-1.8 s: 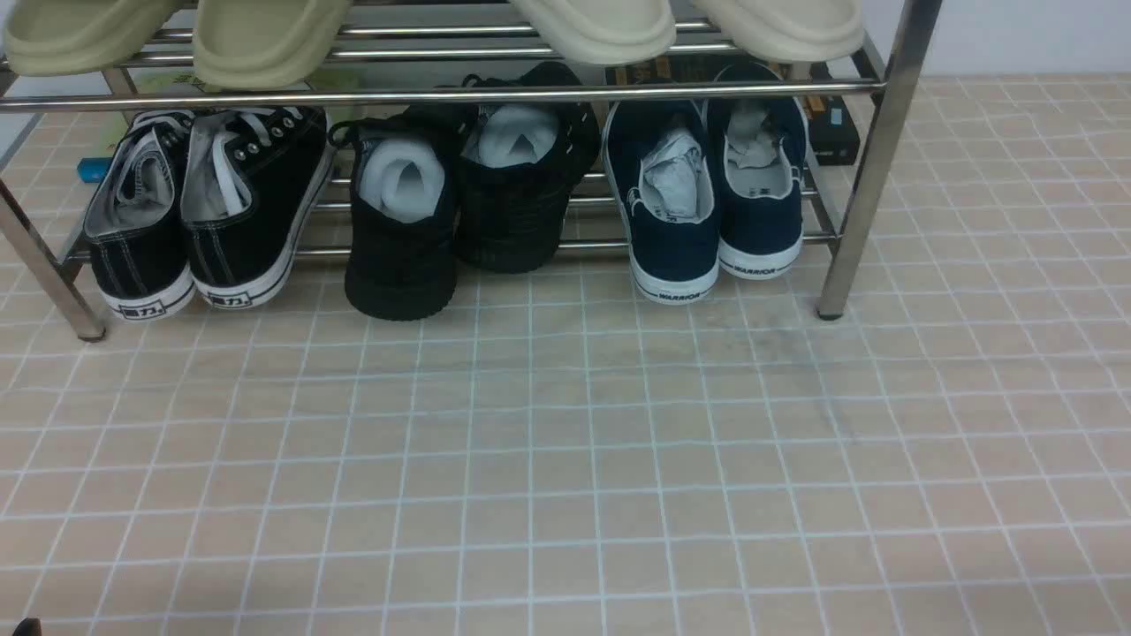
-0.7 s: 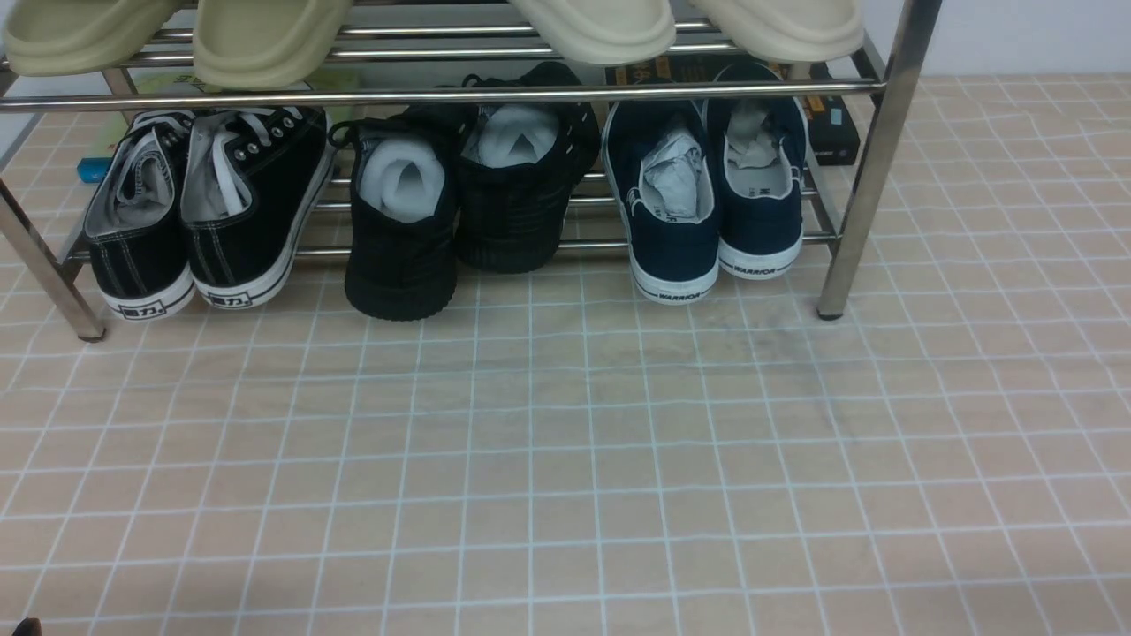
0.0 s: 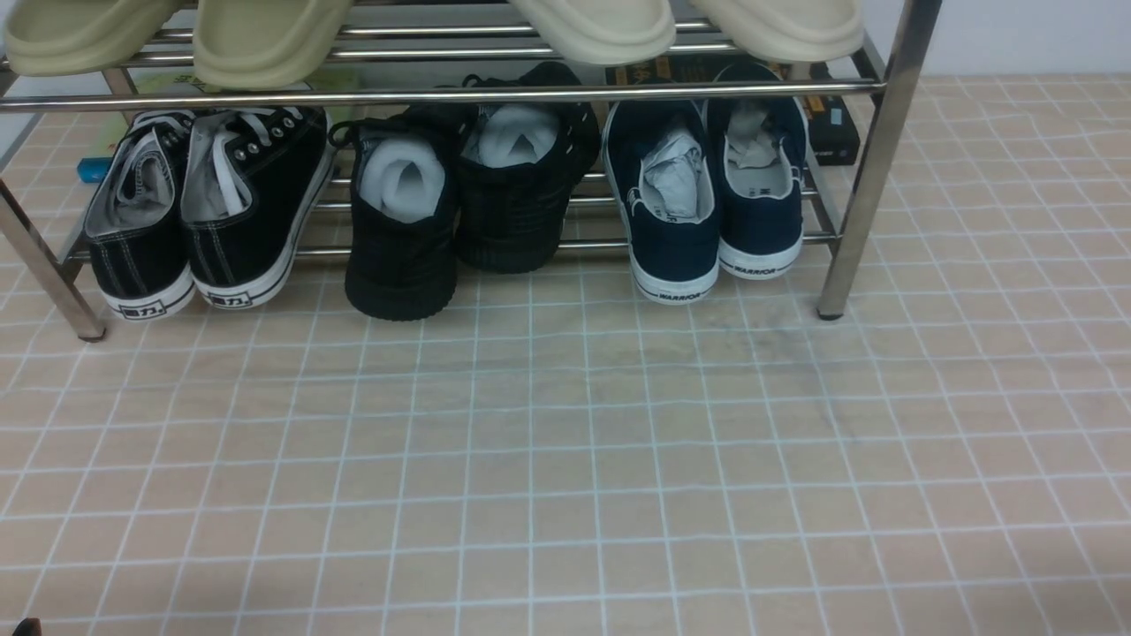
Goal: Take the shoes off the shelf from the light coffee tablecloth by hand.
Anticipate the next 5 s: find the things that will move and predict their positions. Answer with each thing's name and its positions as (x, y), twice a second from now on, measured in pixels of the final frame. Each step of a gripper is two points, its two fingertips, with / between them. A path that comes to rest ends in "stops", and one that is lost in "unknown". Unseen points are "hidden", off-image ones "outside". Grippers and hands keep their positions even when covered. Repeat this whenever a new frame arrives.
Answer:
navy slip-on shoe: (661, 191) (661, 191) (661, 191) (661, 191) (661, 191) (661, 191) (668, 196) (713, 210) (733, 320) (683, 448) (663, 425)
robot's right gripper: outside outside outside (753, 284)/(755, 284) (646, 200)/(659, 198) (617, 201)/(665, 193) (634, 227)/(642, 225) (686, 201)/(692, 199) (765, 335)/(772, 332) (638, 486)/(645, 482) (647, 432)/(654, 430)

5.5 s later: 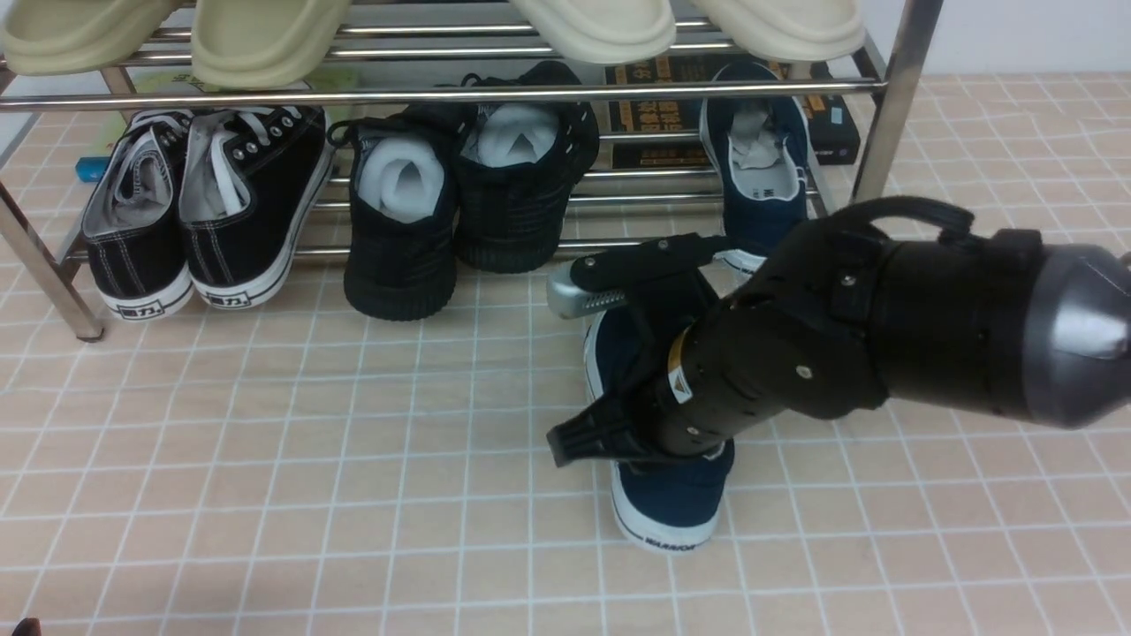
navy slip-on shoe: (657, 410) (656, 429) stops
navy slip-on shoe: (758, 173) (758, 173) (758, 173) (758, 173) (781, 217) (819, 290) (858, 363) (858, 371) (836, 337) (824, 350) (814, 413)
robot's right gripper: (617, 443)/(632, 439) (617, 377)/(657, 363) (722, 186)/(732, 185) (690, 185)/(747, 170) (697, 194)/(753, 182) (731, 201)/(737, 200) (836, 263)/(843, 259) (805, 328)/(812, 324) (805, 246)/(811, 242) (791, 311)/(797, 307) (800, 432)/(807, 427)

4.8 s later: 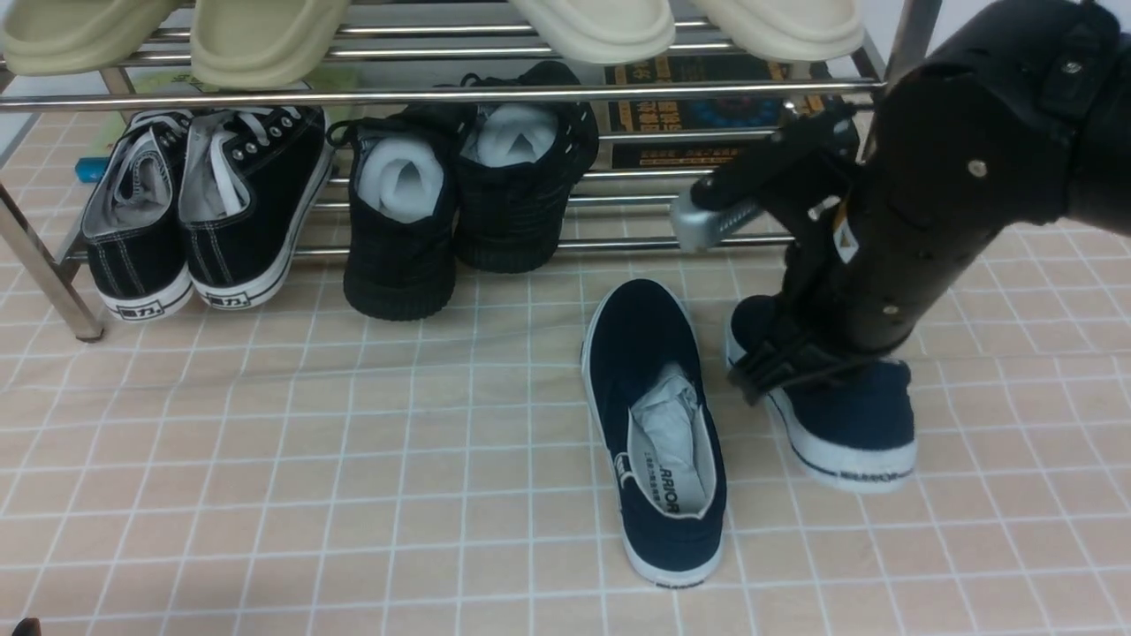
navy slip-on shoe: (822, 392) (805, 437) (801, 449) stops
robot's right gripper: (798, 372)/(804, 367) (780, 478)/(798, 465) (860, 413)/(871, 403) outside (1113, 526)/(1114, 525) (1100, 536)/(1101, 534) (1106, 535)/(1108, 533) outside outside outside outside

